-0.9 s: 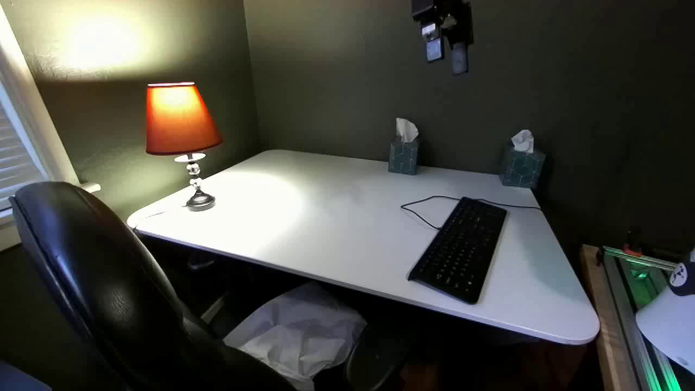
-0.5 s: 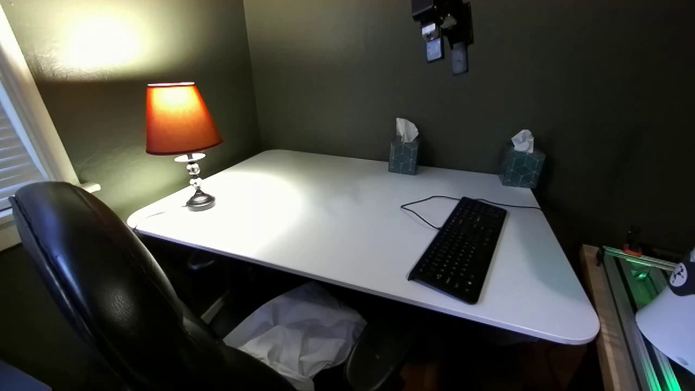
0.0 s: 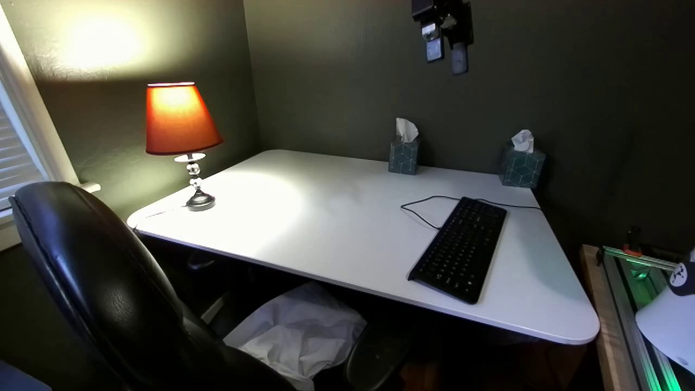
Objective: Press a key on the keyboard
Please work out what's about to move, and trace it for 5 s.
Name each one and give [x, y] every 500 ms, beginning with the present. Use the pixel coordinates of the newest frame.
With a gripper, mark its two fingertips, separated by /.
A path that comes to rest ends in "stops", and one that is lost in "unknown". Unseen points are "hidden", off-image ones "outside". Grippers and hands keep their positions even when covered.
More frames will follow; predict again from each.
gripper: [461, 74]/[438, 63] [457, 89]/[434, 83] [448, 128]/[431, 136] [463, 156]/[451, 173] [464, 160]/[453, 178] [468, 181]/[459, 201] [474, 208]/[469, 229] [471, 223]/[467, 243] [466, 243]/[464, 251] [455, 256]/[455, 256] [449, 260]/[449, 260]

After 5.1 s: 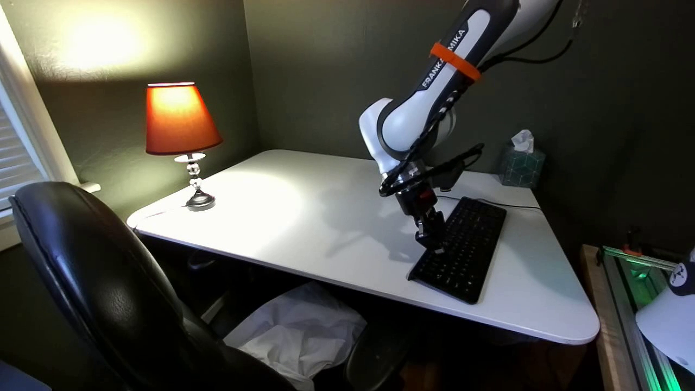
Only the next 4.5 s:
gripper: [448, 260]/[448, 260] [444, 259]/[444, 259] [441, 261]/[441, 261] [439, 262]/[439, 263] [438, 263]/[438, 264] [438, 263]/[438, 264] [437, 262]/[437, 262] [439, 253]/[437, 259] [438, 232]/[430, 249] [440, 214]/[430, 233]

